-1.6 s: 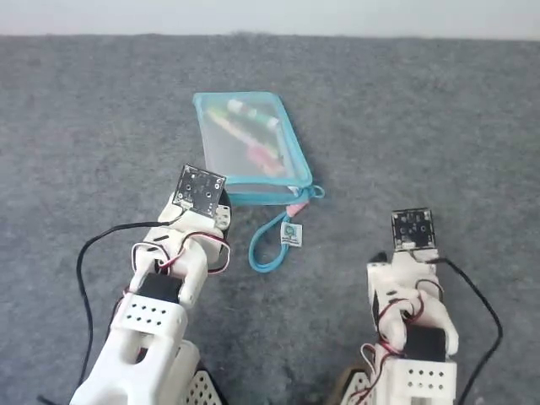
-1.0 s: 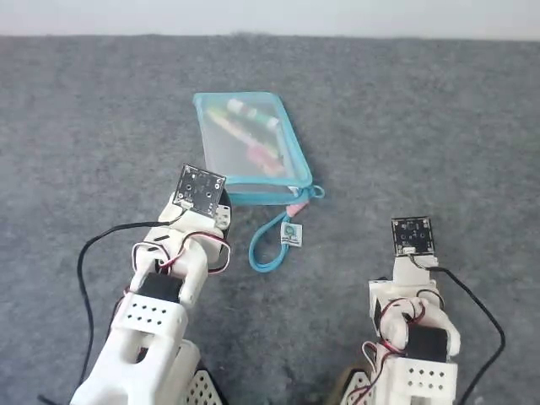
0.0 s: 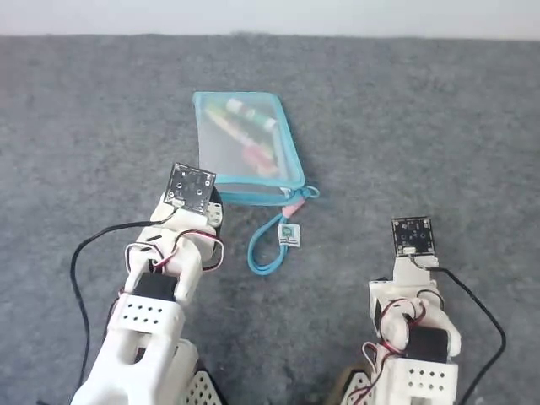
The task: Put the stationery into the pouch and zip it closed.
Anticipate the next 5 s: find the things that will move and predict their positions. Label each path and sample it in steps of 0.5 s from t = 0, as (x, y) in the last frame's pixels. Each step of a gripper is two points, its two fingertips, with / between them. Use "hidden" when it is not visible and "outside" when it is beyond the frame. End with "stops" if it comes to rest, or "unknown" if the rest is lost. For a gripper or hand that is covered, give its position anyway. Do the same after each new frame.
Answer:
blue mesh zipper pouch: (247, 149) (247, 149) (247, 149) (247, 149) (247, 149) (247, 149) (247, 149) (237, 143) (231, 142) (240, 145) (268, 152)
left gripper: (203, 181)/(212, 185) (203, 181)/(212, 185) (203, 181)/(212, 185) (203, 181)/(212, 185) (203, 181)/(212, 185) (203, 181)/(212, 185) (203, 181)/(212, 185) (203, 181)/(211, 185) (202, 181)/(210, 185) (202, 181)/(214, 185) (210, 183)/(235, 190)
right gripper: (383, 277)/(393, 276) (383, 277)/(393, 276) (383, 277)/(393, 276) (383, 277)/(393, 276) (364, 255)/(376, 253) (332, 219)/(347, 215) (300, 182)/(319, 176) (278, 189)/(296, 184) (282, 191)/(294, 186) (305, 178)/(320, 172) (295, 199)/(321, 181)

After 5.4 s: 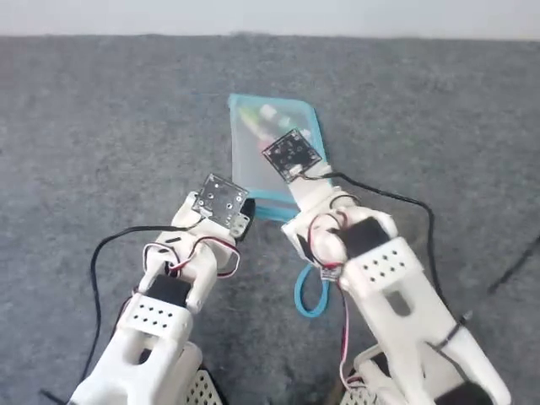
blue mesh zipper pouch: (279, 158) (279, 158) (280, 141) (288, 142) (290, 154) (288, 165) (286, 174) (281, 176) (265, 177) (240, 170) (240, 170)
left gripper: (238, 192)/(255, 199) (241, 193)/(255, 200) (242, 194)/(254, 200) (225, 186)/(242, 193) (219, 184)/(243, 195) (227, 188)/(257, 204) (234, 192)/(265, 211) (234, 195)/(250, 207) (206, 188)/(219, 193) (180, 177)/(187, 181) (180, 177)/(187, 181)
right gripper: (294, 211)/(326, 191) (284, 206)/(319, 185) (284, 181)/(305, 170) (299, 179)/(311, 173) (305, 192)/(315, 186) (300, 202)/(309, 196) (294, 211)/(304, 205) (291, 215)/(301, 209) (291, 221)/(303, 213) (295, 233)/(310, 222) (283, 234)/(295, 224)

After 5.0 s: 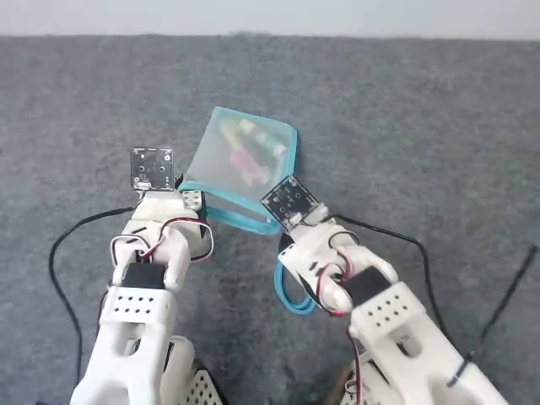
blue mesh zipper pouch: (240, 170) (240, 170) (249, 173) (270, 181) (282, 176) (282, 175) (282, 166) (242, 163) (218, 160) (214, 159) (221, 159)
left gripper: (180, 177)/(187, 181) (180, 177)/(187, 181) (187, 179)/(195, 182) (206, 182)/(213, 187) (214, 171)/(223, 175) (216, 166)/(224, 170) (219, 173)/(228, 177) (181, 169)/(189, 172) (158, 166)/(167, 169) (155, 165)/(164, 169) (164, 168)/(172, 171)
right gripper: (283, 234)/(295, 224) (275, 230)/(286, 223) (288, 224)/(299, 216) (284, 251)/(297, 237) (285, 251)/(296, 229) (262, 267)/(261, 240) (267, 269)/(272, 237) (279, 244)/(289, 226) (267, 223)/(279, 213) (240, 226)/(252, 217) (244, 224)/(255, 215)

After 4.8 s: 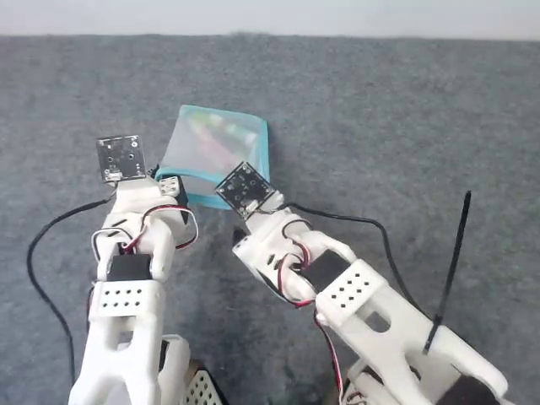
blue mesh zipper pouch: (216, 159) (227, 158) (256, 161) (278, 171) (267, 174) (257, 171) (255, 171) (253, 169) (249, 166) (249, 166) (250, 161)
left gripper: (158, 165)/(166, 169) (173, 171)/(181, 175) (199, 178)/(207, 183) (213, 182)/(221, 187) (204, 179)/(212, 184) (197, 177)/(205, 182) stops
right gripper: (236, 229)/(247, 220) (255, 217)/(266, 208) (254, 205)/(265, 196) (245, 225)/(256, 215) (250, 254)/(264, 237) (274, 254)/(302, 216) (284, 246)/(320, 184) (279, 246)/(312, 178) (273, 249)/(300, 186) (267, 235)/(290, 173) (272, 213)/(292, 179)

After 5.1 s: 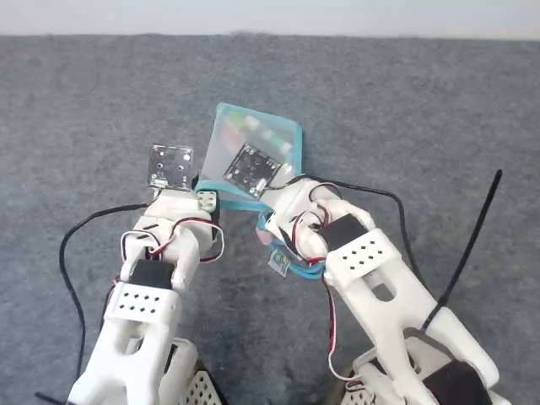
blue mesh zipper pouch: (251, 159) (265, 143) (265, 138) (264, 141) (261, 143) (259, 146) (261, 149) (263, 152) stops
left gripper: (197, 175)/(208, 181) (201, 179)/(225, 183) (247, 196)/(277, 209) (252, 198)/(268, 207) (241, 194)/(250, 200) (197, 178)/(207, 181) (207, 183)/(217, 187) (239, 202)/(247, 208) (249, 215)/(258, 225) (252, 207)/(268, 219) (242, 197)/(272, 214)
right gripper: (273, 208)/(293, 181) (289, 192)/(298, 184) (287, 189)/(296, 181) (286, 191)/(295, 183) (283, 194)/(292, 186) (283, 200)/(293, 192) (288, 202)/(297, 195) (291, 205)/(300, 197) stops

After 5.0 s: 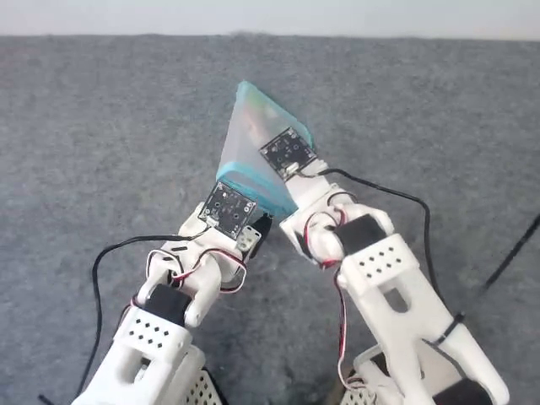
blue mesh zipper pouch: (264, 152) (258, 153) (252, 155) (259, 152) (269, 148) (279, 144) (285, 142) (288, 143) (287, 155) (286, 168) (286, 170)
left gripper: (242, 197)/(272, 214) (233, 196)/(254, 207) (223, 194)/(236, 201) (215, 192)/(226, 196) (208, 190)/(218, 193) (201, 187)/(210, 190) (211, 189)/(221, 192) (220, 189)/(234, 194) (204, 181)/(235, 187) (187, 174)/(235, 180) (183, 167)/(234, 174)
right gripper: (290, 208)/(300, 201) (284, 208)/(293, 200) (278, 208)/(287, 200) (288, 200)/(298, 193) (303, 191)/(312, 184) (317, 182)/(326, 176) (324, 181)/(333, 174) (327, 181)/(338, 174) (324, 184)/(344, 173) (321, 187)/(351, 172) (321, 182)/(353, 168)

